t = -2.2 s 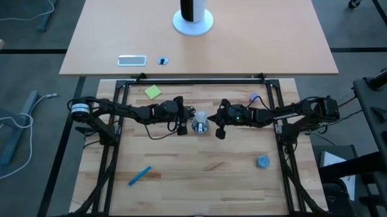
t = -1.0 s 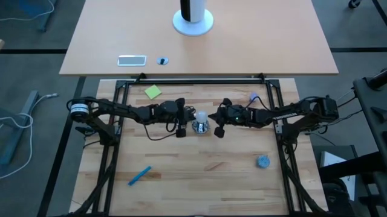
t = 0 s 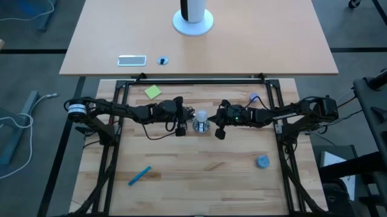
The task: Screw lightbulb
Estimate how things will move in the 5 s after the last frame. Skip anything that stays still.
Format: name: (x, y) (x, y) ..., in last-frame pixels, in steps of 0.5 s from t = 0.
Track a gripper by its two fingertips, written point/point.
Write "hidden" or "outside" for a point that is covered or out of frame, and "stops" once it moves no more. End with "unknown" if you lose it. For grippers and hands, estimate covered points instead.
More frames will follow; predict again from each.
white lightbulb: (201, 116) (202, 116) (202, 116) (202, 116) (202, 116) (202, 116) (202, 115) (201, 115) (201, 112) (201, 109) (203, 107)

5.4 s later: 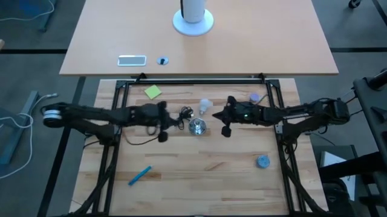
robot's left gripper: (180, 123)/(180, 123) (162, 121)/(162, 121) (158, 121)/(158, 121) (160, 123)/(160, 123) (162, 125)/(162, 125) (163, 126)/(163, 126) (164, 128)/(164, 128) stops
robot's right gripper: (212, 116)/(212, 116) (224, 115)/(224, 115) (239, 117)/(239, 117) (263, 117)/(263, 117) (249, 125)/(249, 125) stops

